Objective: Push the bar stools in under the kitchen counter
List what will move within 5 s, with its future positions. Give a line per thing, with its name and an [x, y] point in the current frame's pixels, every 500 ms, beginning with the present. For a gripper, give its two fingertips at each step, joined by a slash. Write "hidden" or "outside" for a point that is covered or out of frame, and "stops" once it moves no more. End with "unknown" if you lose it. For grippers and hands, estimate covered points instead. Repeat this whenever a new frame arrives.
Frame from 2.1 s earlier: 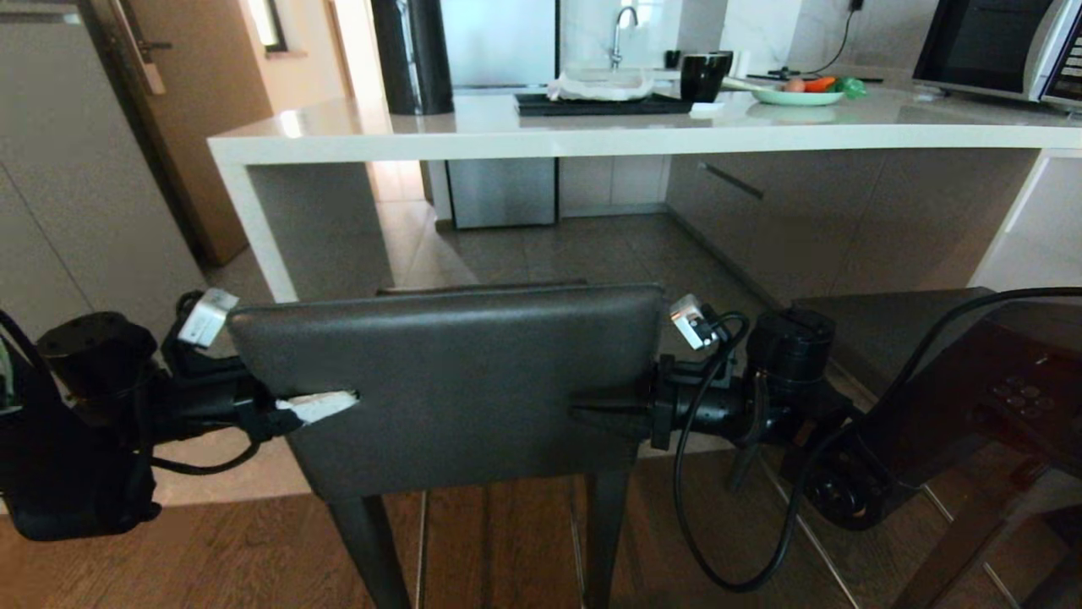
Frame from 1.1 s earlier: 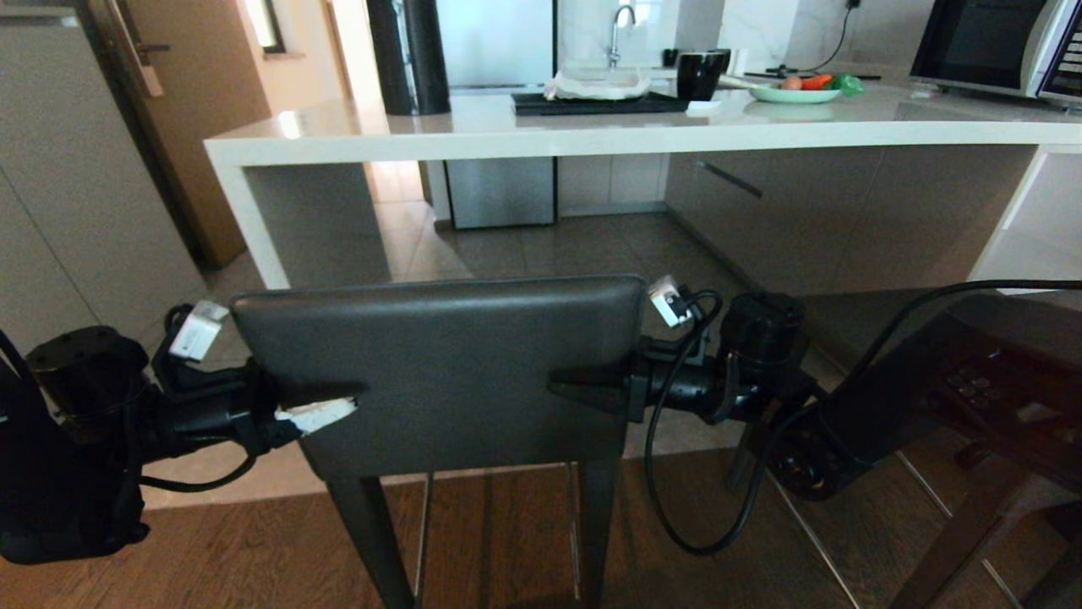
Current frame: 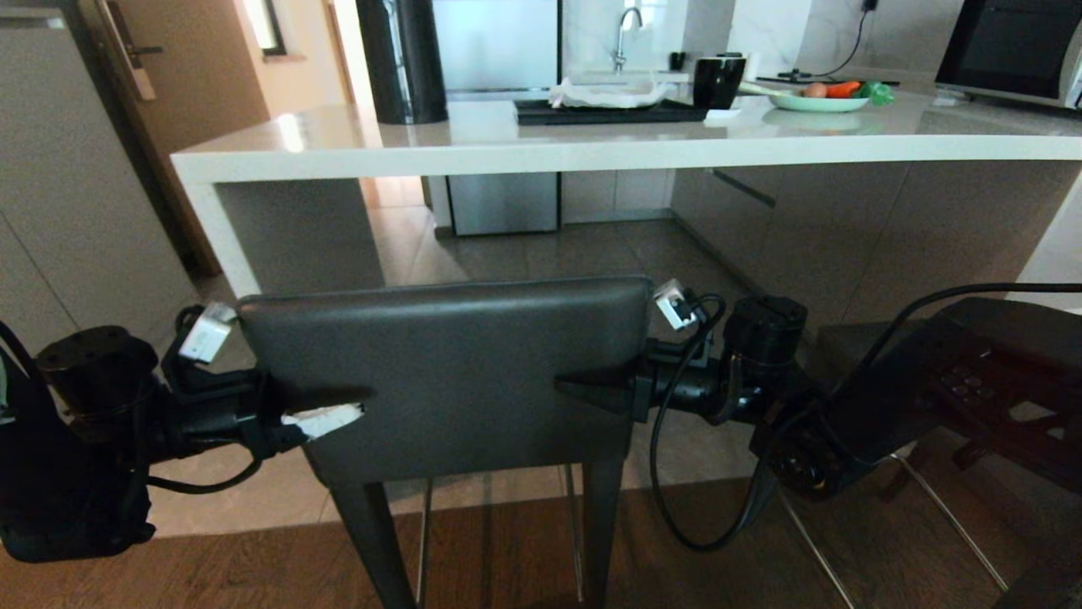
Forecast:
dark leather bar stool: [970, 460] [990, 491] [1007, 522] [1016, 538] stops
robot's left gripper: [368, 353]/[367, 406] [369, 354]/[368, 407] [369, 355]/[369, 407] [367, 355]/[367, 409] [342, 352]/[344, 403] [299, 356]/[306, 401] [224, 399]/[241, 436] [162, 404]/[225, 417] [139, 383]/[241, 376] [45, 338]/[172, 333] outside
robot's right gripper: [551, 375]/[574, 337] [546, 373]/[570, 334] [537, 377]/[561, 337] [537, 379]/[560, 337] [557, 373]/[579, 332] [596, 351]/[617, 316] [674, 360]/[698, 331] [763, 321]/[834, 313] [879, 300]/[988, 309] [1051, 319]/outside outside

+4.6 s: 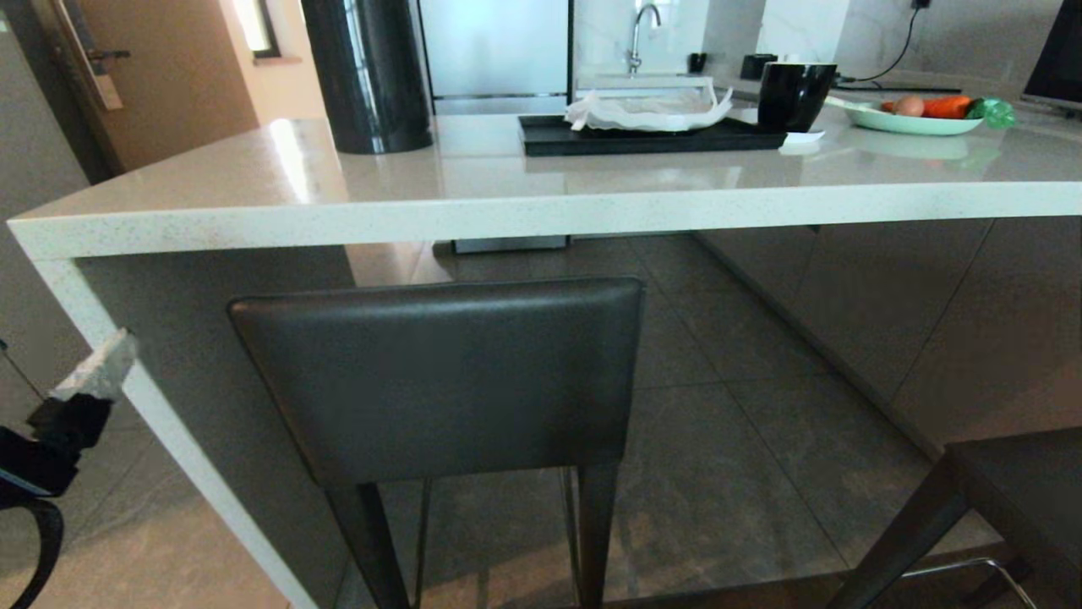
dark leather bar stool: [450, 416] [450, 416] [450, 416] [450, 416] [450, 416] [450, 416] [450, 416] [450, 414] [460, 387] [474, 348] [482, 316]
dark leather bar stool: [1018, 541] [1018, 541] [1018, 541] [1018, 541] [1018, 541] [1018, 541] [1018, 541] [1015, 539] [1000, 510] [979, 470] [950, 442]
robot's left gripper: [6, 328]/[139, 322] outside outside outside outside outside stops

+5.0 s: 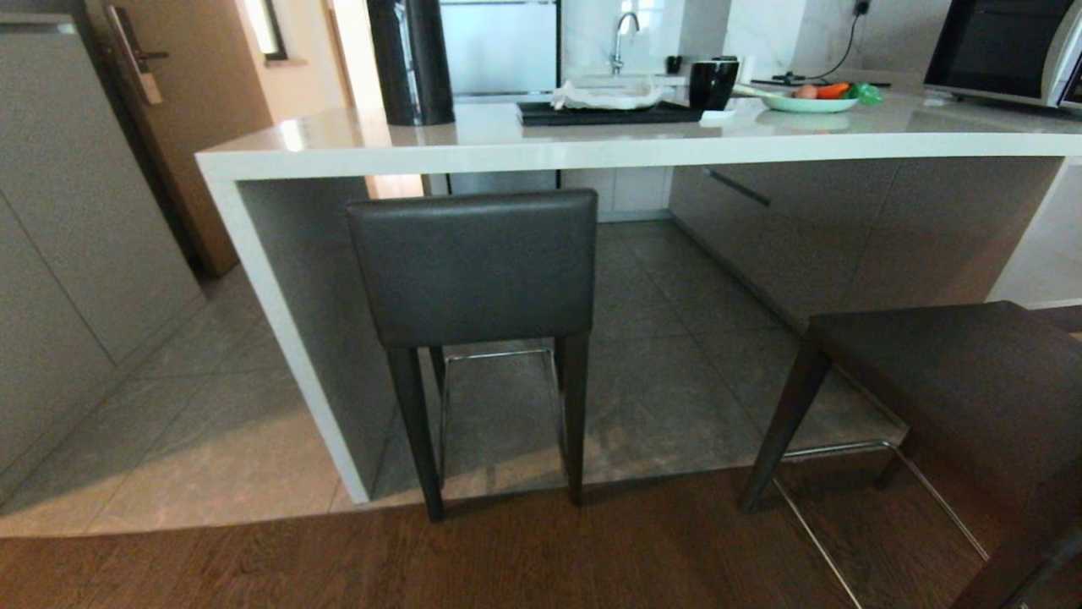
dark leather bar stool: [482, 316] [488, 313] [440, 313] [391, 313] [348, 313] [308, 313] [269, 313] [233, 314] [198, 316] [179, 316] [179, 316]
dark leather bar stool: [950, 442] [952, 440] [929, 441] [905, 447] [873, 453] [831, 459] [788, 464] [702, 468] [609, 470] [560, 472] [560, 472]

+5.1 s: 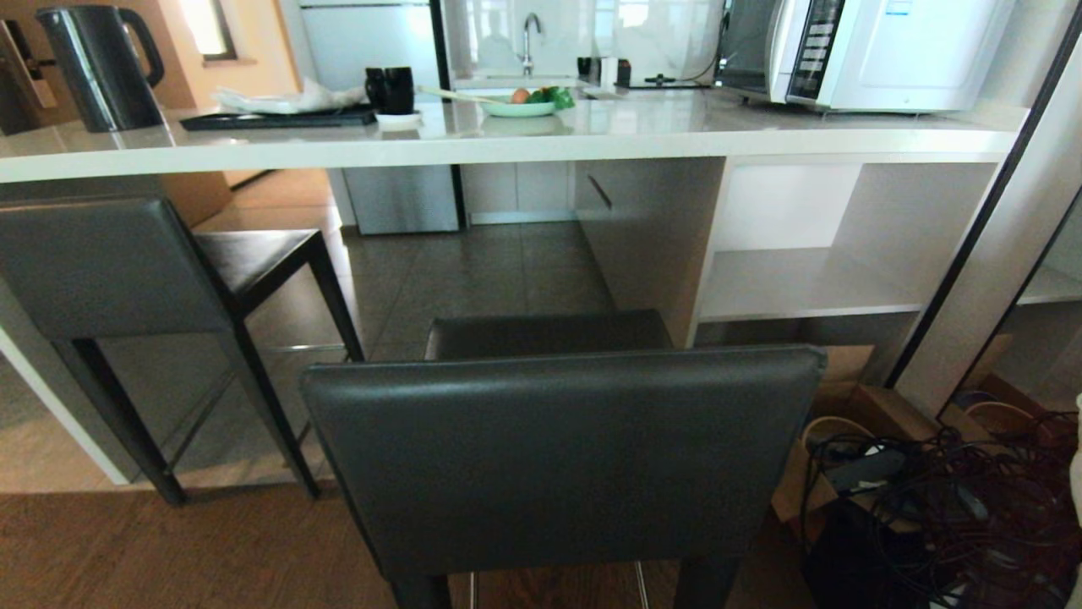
dark leather bar stool: [560, 472] [560, 472] [560, 472] [560, 472] [560, 472] [559, 471] [551, 457] [540, 436] [540, 430] [538, 423] [524, 412]
robot's left gripper: outside outside/[0, 542] [110, 397]/[113, 397] [248, 388]/[251, 388] [321, 391]/[324, 391] [348, 404]/[351, 404] [369, 399]/[372, 399] [395, 399]/[398, 399] [405, 358]/[408, 359] [386, 367]/[389, 367] [383, 361]/[385, 361]
robot's right gripper: outside outside outside [898, 323]/[899, 323] [791, 357]/[792, 357] [752, 378]/[753, 378] [714, 353]/[715, 353] [681, 322]/[682, 322] [680, 336]/[682, 335] [669, 324]/[670, 324] [653, 311]/[654, 311]

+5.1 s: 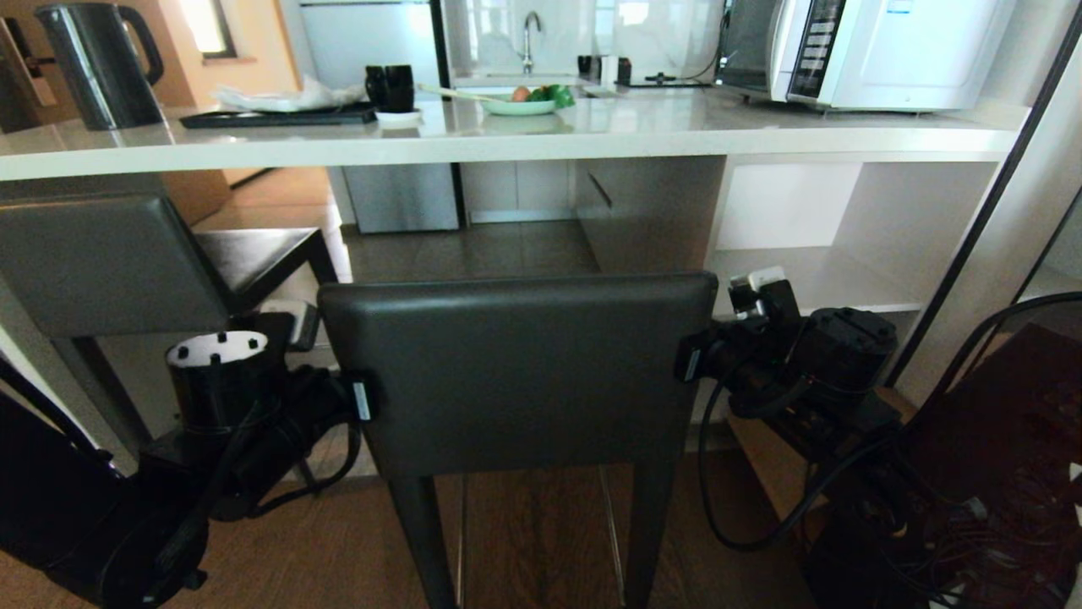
dark leather bar stool: [179, 316] [179, 314] [178, 312] [167, 318] [146, 337] [123, 363] [110, 392] [110, 412] stops
robot's left gripper: [383, 356]/[385, 356] [394, 332]/[396, 332] [383, 328]/[385, 328] [383, 325]/[385, 325] [383, 326]/[385, 326] [382, 325]/[384, 326] [382, 325]/[385, 325] [382, 326]/[384, 326] [323, 316]/[326, 316] [280, 337]/[283, 337] [180, 347]/[183, 346]
robot's right gripper: [654, 310]/[655, 310] [664, 300]/[665, 299] [652, 292]/[654, 291] [654, 295]/[655, 294] [657, 295]/[658, 295] [658, 293]/[659, 293] [659, 293]/[660, 292] [659, 293]/[661, 292] [724, 278]/[725, 277] [757, 286]/[758, 286] [849, 293]/[851, 293]

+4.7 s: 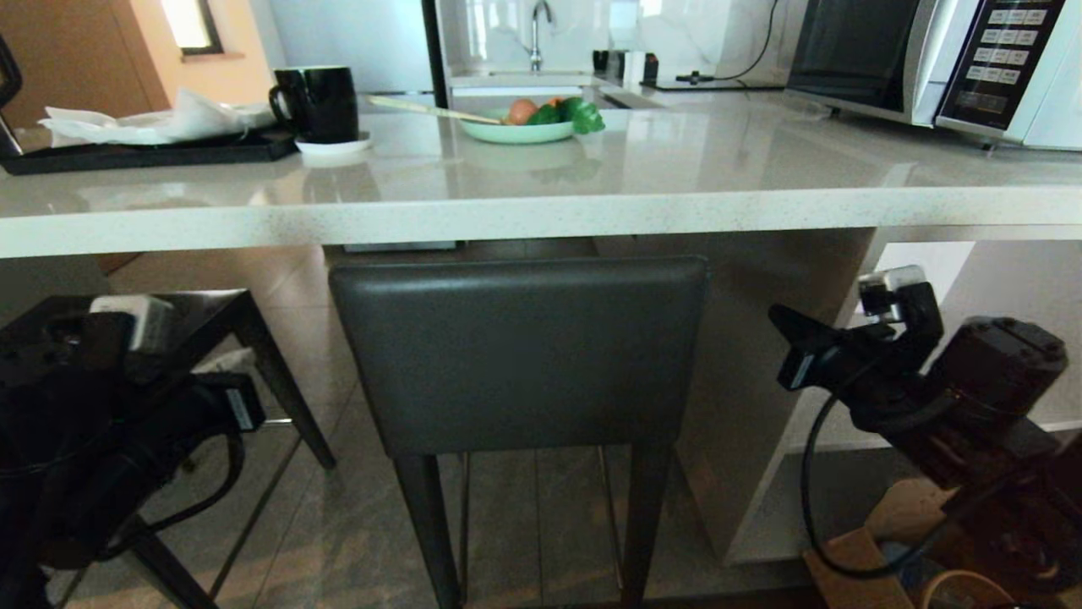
dark leather bar stool: [110, 414] [110, 414] [110, 414] [110, 414] [110, 414] [110, 414] [110, 414] [110, 414] [110, 414] [121, 418] [151, 425]
dark leather bar stool: [524, 398] [524, 398] [524, 398] [524, 398] [524, 398] [524, 398] [524, 398] [524, 398] [524, 398] [548, 398] [628, 398]
robot's left gripper: [251, 343]/[254, 343] [94, 365]/[98, 365] outside outside outside stops
robot's right gripper: [774, 301]/[776, 301] [961, 293]/[963, 292] outside outside outside outside stops

